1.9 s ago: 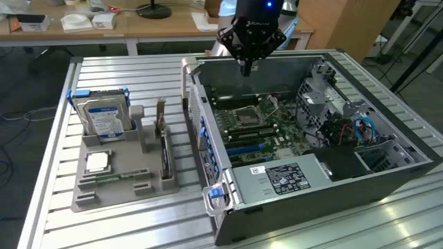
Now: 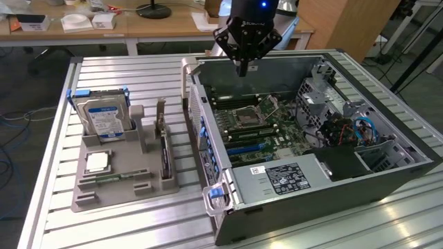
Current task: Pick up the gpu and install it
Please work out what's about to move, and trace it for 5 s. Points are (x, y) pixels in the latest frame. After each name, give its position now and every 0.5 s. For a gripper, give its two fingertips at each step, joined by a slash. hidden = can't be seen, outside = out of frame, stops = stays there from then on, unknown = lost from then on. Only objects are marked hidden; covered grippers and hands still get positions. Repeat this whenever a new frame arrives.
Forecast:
gripper: (240, 75)/(240, 75) (238, 75)/(238, 75) (236, 75)/(236, 75) (234, 75)/(234, 75) (231, 76)/(231, 76) (229, 76)/(229, 76) (227, 76)/(227, 76) (225, 76)/(225, 76) (223, 77)/(223, 77) (221, 77)/(221, 77) (218, 77)/(218, 77)

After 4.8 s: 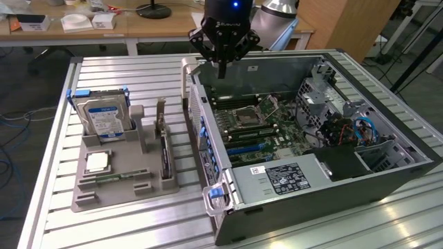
gripper: (219, 77)/(219, 77) (216, 77)/(216, 77) (213, 77)/(213, 77) (210, 78)/(210, 78) (207, 78)/(207, 78) (204, 78)/(204, 78) (201, 79)/(200, 79) (197, 79)/(197, 79) (194, 79)/(194, 79) (190, 80)/(190, 80) (186, 80)/(186, 80)

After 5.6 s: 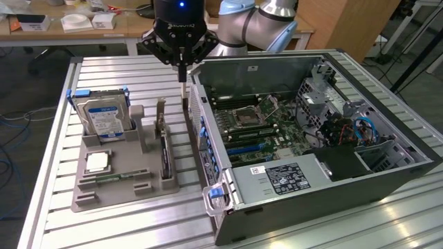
gripper: (182, 81)/(181, 81) (177, 81)/(177, 81) (173, 81)/(173, 81) (169, 82)/(169, 82) (165, 82)/(165, 82) (165, 82)/(165, 82) (165, 82)/(165, 82) (165, 82)/(165, 82) (169, 82)/(161, 82) (172, 82)/(158, 82) (172, 82)/(158, 82)

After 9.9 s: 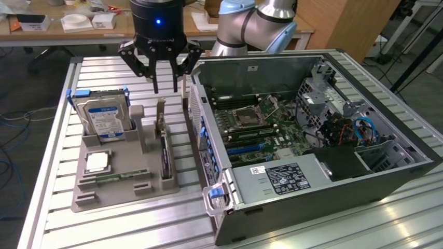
gripper: (174, 90)/(157, 91) (174, 92)/(157, 93) (174, 93)/(157, 94) (174, 94)/(157, 95) (174, 95)/(157, 96) (174, 97)/(157, 98) (173, 99)/(156, 100) (171, 101)/(155, 102) (170, 102)/(154, 103) stops

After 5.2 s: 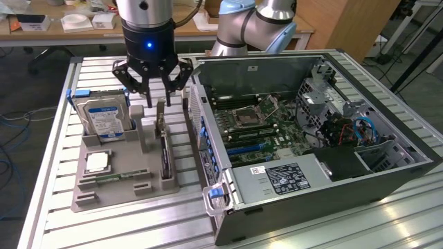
gripper: (168, 105)/(151, 106) (166, 106)/(150, 107) (165, 107)/(149, 108) (164, 108)/(148, 110) (164, 110)/(147, 111) (164, 111)/(147, 112) (164, 113)/(147, 114) (164, 116)/(148, 117) (165, 118)/(148, 120) (165, 121)/(148, 122) (165, 123)/(149, 124)

